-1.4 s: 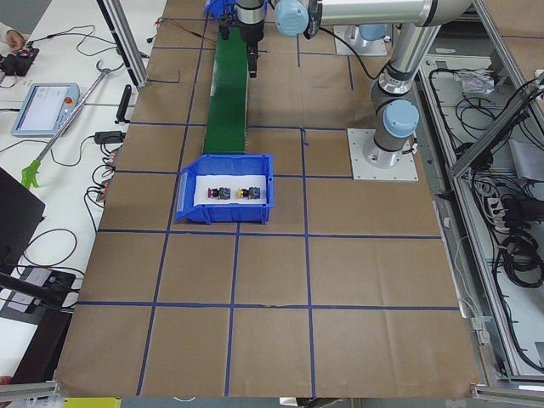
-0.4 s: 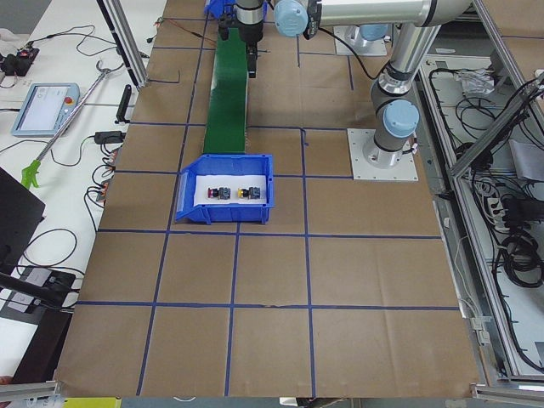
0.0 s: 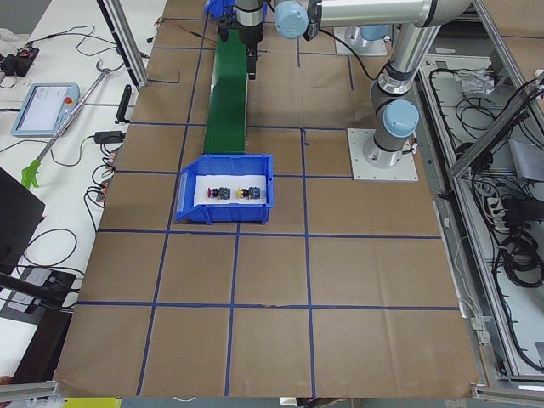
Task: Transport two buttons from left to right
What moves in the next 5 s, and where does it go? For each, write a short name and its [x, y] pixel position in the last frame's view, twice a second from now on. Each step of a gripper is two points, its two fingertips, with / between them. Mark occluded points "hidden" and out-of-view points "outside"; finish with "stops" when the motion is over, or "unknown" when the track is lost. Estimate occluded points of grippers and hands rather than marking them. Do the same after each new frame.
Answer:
yellow push button: [249, 193] [249, 193] [249, 193] [249, 193] [249, 193] [249, 193] [249, 193] [249, 193] [249, 193] [247, 188] [242, 176]
robot's left gripper: [252, 79]/[253, 61] [247, 93]/[247, 74] [246, 128]/[246, 107] [242, 166]/[244, 143] [237, 180]/[240, 158] [241, 190]/[243, 168] [247, 199]/[248, 178] [251, 203]/[252, 182] [252, 204]/[253, 185] [250, 198]/[250, 189] [246, 184]/[247, 175]

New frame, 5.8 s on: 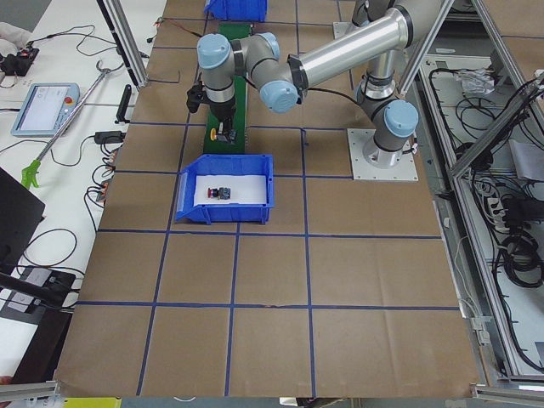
yellow push button: [224, 135] [221, 130] [219, 125] [221, 125] [224, 127] [225, 124] [225, 119] [225, 115] [225, 113] hidden hidden
robot's left gripper: [228, 144]/[230, 135] [225, 124]/[227, 116] [222, 128]/[224, 121] [224, 132]/[226, 126] [228, 133]/[229, 125] [220, 126]/[223, 110] [215, 107]/[218, 90] [213, 121]/[216, 102] [214, 150]/[219, 129] [216, 172]/[221, 149] [212, 184]/[217, 161]

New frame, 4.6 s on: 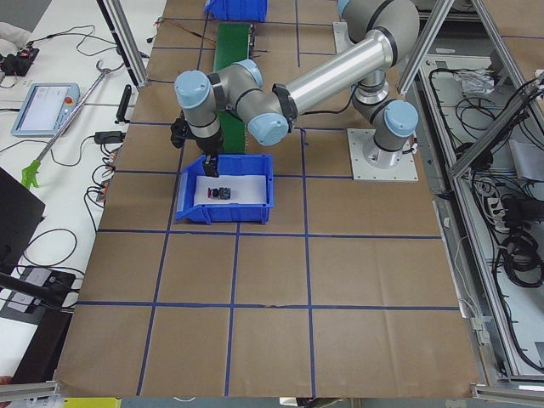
yellow push button: hidden hidden hidden [227, 94] [227, 90] [228, 87] hidden hidden [229, 75] [229, 73] [229, 69]
red push button: [219, 193] [219, 193] [219, 193] [219, 193] [219, 193] [219, 192] [217, 178] [216, 163] [214, 137] [215, 112] [219, 108]
robot's left gripper: [216, 176]/[220, 153] [212, 187]/[216, 164] [217, 196]/[221, 174] [219, 202]/[223, 181] [219, 203]/[223, 183] [219, 198]/[221, 188] [215, 191]/[218, 181] [215, 172]/[218, 162] [215, 144]/[218, 134] [216, 119]/[218, 109] [220, 114]/[221, 106]

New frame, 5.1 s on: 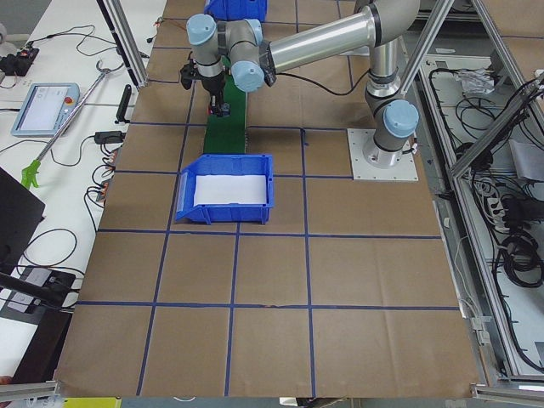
yellow push button: [230, 69] hidden hidden hidden hidden [230, 55] [231, 52] [231, 49] [231, 46] [231, 43] hidden
red push button: [219, 109] [221, 116] [222, 124] [223, 128] [223, 126] [224, 124] [224, 120] [224, 116] [225, 112] [225, 108] [225, 104]
robot's left gripper: [221, 116]/[222, 108] [223, 127]/[224, 119] [224, 133]/[225, 125] [223, 134]/[225, 124] [219, 126]/[222, 108] [227, 98]/[230, 79] [248, 76]/[250, 58] [258, 79]/[260, 62] [255, 78]/[257, 61] stops
robot's right gripper: [254, 1]/outside [239, 10]/[242, 0] [226, 18]/[230, 10] [225, 22]/[228, 14] [228, 27]/[231, 19] [229, 37]/[232, 29] [229, 42]/[232, 34] [230, 46]/[232, 36] [230, 47]/[232, 37] [231, 48]/[234, 38] [234, 50]/[236, 41]

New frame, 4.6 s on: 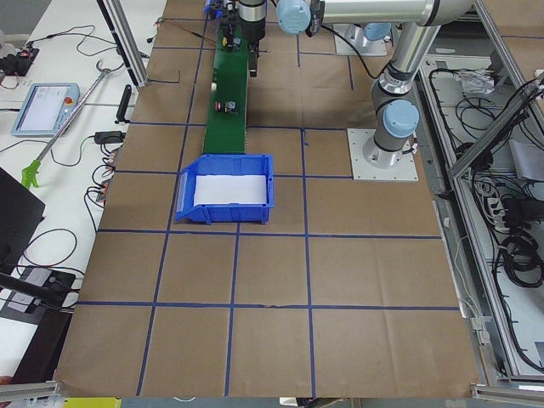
red push button: [225, 107] [226, 103] [226, 99] [226, 96] [226, 93] [226, 89] [227, 86] [227, 82] [227, 78] [228, 74] [228, 71]
robot's right gripper: [232, 49]/[234, 39] [235, 48]/[236, 42] [231, 36]/[232, 31] outside outside outside outside [255, 1]/outside [258, 3]/outside [259, 3]/outside outside

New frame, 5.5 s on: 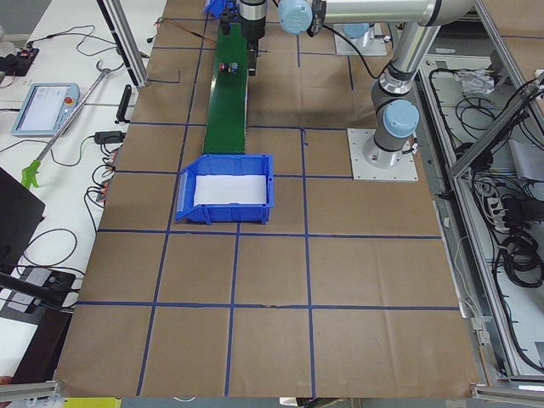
red push button: [229, 68] [229, 65] [230, 61] [230, 58] [230, 54] [230, 51] [230, 47] [230, 45] hidden hidden hidden
robot's right gripper: outside outside outside [241, 6]/outside [236, 21]/[239, 11] [232, 34]/[236, 24] [229, 43]/[233, 33] [232, 49]/[235, 39] [236, 47]/[238, 42] [235, 14]/[237, 9] outside

